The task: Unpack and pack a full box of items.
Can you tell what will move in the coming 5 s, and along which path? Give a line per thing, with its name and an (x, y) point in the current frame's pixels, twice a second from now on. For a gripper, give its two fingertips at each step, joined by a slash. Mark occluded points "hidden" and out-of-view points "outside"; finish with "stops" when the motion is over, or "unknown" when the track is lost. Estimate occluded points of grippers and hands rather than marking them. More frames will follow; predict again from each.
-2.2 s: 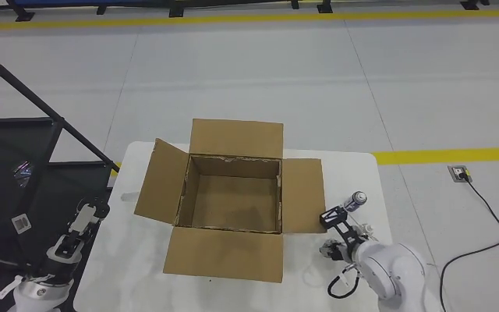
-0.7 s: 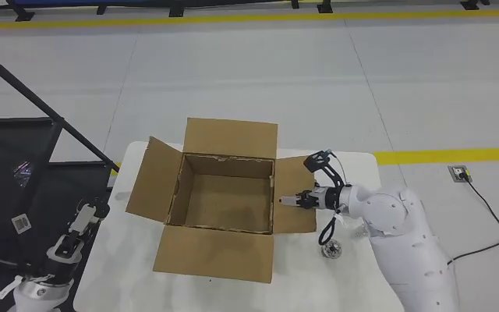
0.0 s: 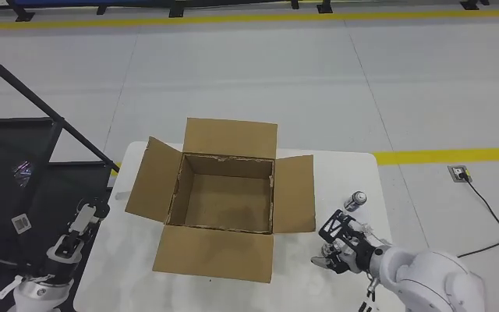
round patterned container: (331, 249) (331, 249) (331, 249) (336, 243) (327, 239) (341, 217) (305, 176) (232, 186) (232, 201) stops
robot's right gripper: (311, 263)/(343, 225) (315, 266)/(347, 239) (315, 260)/(340, 241) (331, 245)/(343, 237) (322, 242)/(332, 233) (335, 218)/(348, 210) (300, 179)/(314, 169) (227, 190)/(236, 178) (227, 205)/(236, 194) (218, 202)/(245, 174) (234, 170)/(267, 143)

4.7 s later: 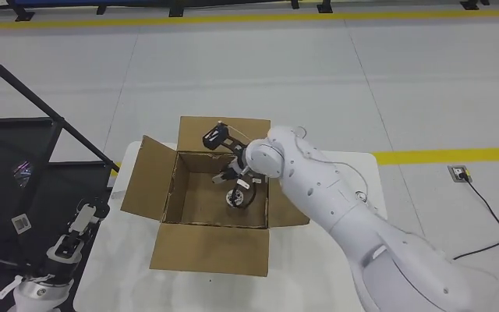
small clear bottle: hidden (362, 232) (362, 232) (362, 232) (369, 225) (345, 208) (259, 190) hidden hidden hidden (215, 209)
robot's left gripper: (99, 199)/(89, 208) (99, 199)/(89, 208) (99, 199)/(89, 208) (99, 199)/(89, 208) (99, 199)/(89, 208) (99, 199)/(89, 208) (99, 199)/(89, 208) (80, 201)/(72, 202) stops
robot's right gripper: (213, 183)/(242, 154) (267, 196)/(302, 164) (338, 228)/(387, 212) (347, 238)/(390, 234) (350, 228)/(372, 227) (361, 194)/(372, 192) (242, 173)/(249, 166) (209, 192)/(214, 184) (203, 215)/(215, 193) (190, 199)/(213, 161) (231, 191)/(262, 153)

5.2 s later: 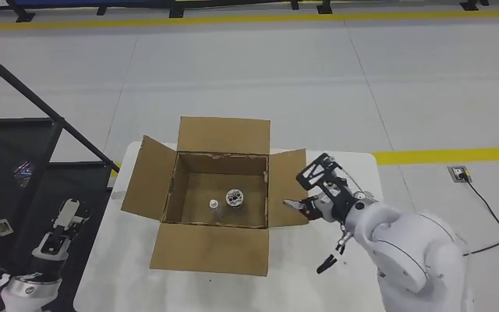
spray can: (356, 201) (356, 201) (355, 199) (339, 183) (258, 164) hidden hidden (216, 192) stops
robot's right gripper: (282, 205)/(324, 168) (336, 197)/(382, 194) (345, 197)/(369, 198) (349, 178)/(361, 178) (248, 165)/(259, 155) (208, 186)/(215, 176) (212, 191)/(225, 176) (198, 184)/(217, 163) (183, 169)/(211, 135) (220, 172)/(251, 139) (283, 176)/(322, 162)

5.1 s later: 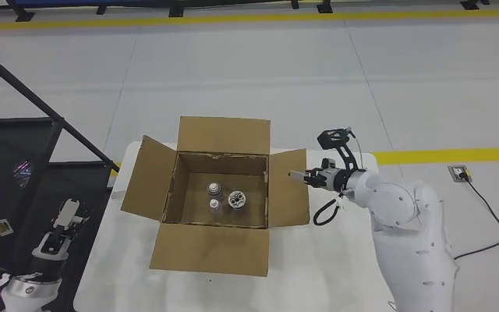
cardboard box: (218, 194) (218, 194) (218, 194) (226, 196) (236, 199) stops
round patterned container: (237, 200) (237, 200) (237, 200) (243, 202) (253, 205) (253, 205) (253, 205) hidden hidden hidden hidden
small clear bottle: (215, 209) (215, 209) (215, 209) (222, 210) (232, 211) stops
spray can: (216, 192) (216, 192) (216, 192) (222, 193) (233, 194) stops
clear tape strip: (138, 192) (138, 192) (138, 192) (145, 192) (155, 192) (156, 192) (159, 192) (162, 192) stops
robot's left gripper: (81, 201)/(72, 202) (81, 201)/(72, 202) (81, 201)/(72, 202) (81, 201)/(72, 202) (80, 201)/(72, 202) (115, 191)/(131, 187) (153, 188)/(166, 191) (183, 195)/(194, 193) (194, 201)/(210, 200) (196, 201)/(215, 202) (151, 205)/(156, 206)
robot's right gripper: (288, 175)/(325, 166) (286, 176)/(319, 172) (293, 178)/(302, 179) (305, 181)/(305, 181) (312, 187)/(317, 188) (296, 187)/(312, 186) (263, 199)/(279, 193) (242, 194)/(259, 193) (240, 199)/(263, 196) (240, 202)/(264, 197) (243, 191)/(268, 186)

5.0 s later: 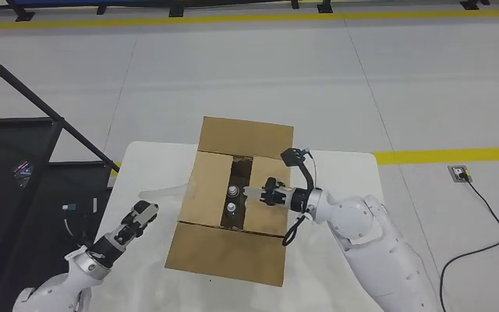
cardboard box: (235, 200) (235, 200) (235, 194) (236, 186) (236, 188) (235, 196) stops
robot's left gripper: (151, 205)/(156, 206) (165, 255)/(167, 262) (178, 258)/(182, 276) (169, 228)/(165, 234) (175, 208)/(178, 209) (181, 203)/(194, 199) (184, 202)/(200, 196) (174, 195)/(187, 189) (137, 195)/(140, 185) (156, 213)/(151, 187) (171, 206)/(158, 179)
robot's right gripper: (243, 191)/(268, 186) (281, 144)/(298, 160) (288, 130)/(305, 152) (279, 125)/(290, 147) (288, 123)/(287, 142) (292, 149)/(284, 154) (272, 164)/(277, 179) (266, 179)/(273, 194) stops

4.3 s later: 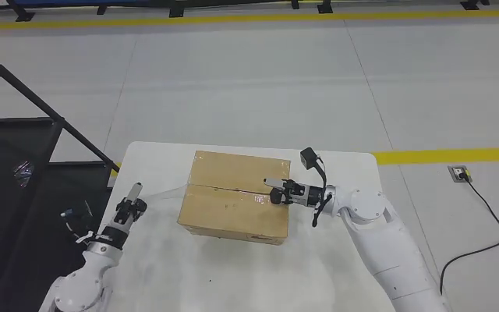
clear tape strip: (165, 192) (162, 191) (160, 190) (158, 181) (156, 170) (153, 160) (174, 154) (213, 168) (232, 179) stops
robot's left gripper: (138, 201)/(139, 184) (166, 211)/(155, 184) (170, 193)/(155, 167) (153, 175)/(135, 155) (155, 164)/(144, 143) (166, 163)/(160, 148) (184, 164)/(186, 150) (199, 164)/(207, 151) (202, 164)/(207, 152) (153, 175)/(139, 164) (150, 178)/(135, 166)
robot's right gripper: (265, 180)/(273, 195) (265, 180)/(273, 195) (265, 180)/(273, 195) (265, 180)/(273, 195) (265, 180)/(273, 195) (272, 174)/(274, 187) (283, 175)/(281, 187) (288, 176)/(285, 188) (284, 173)/(282, 186) (267, 163)/(279, 177) (266, 154)/(281, 176)

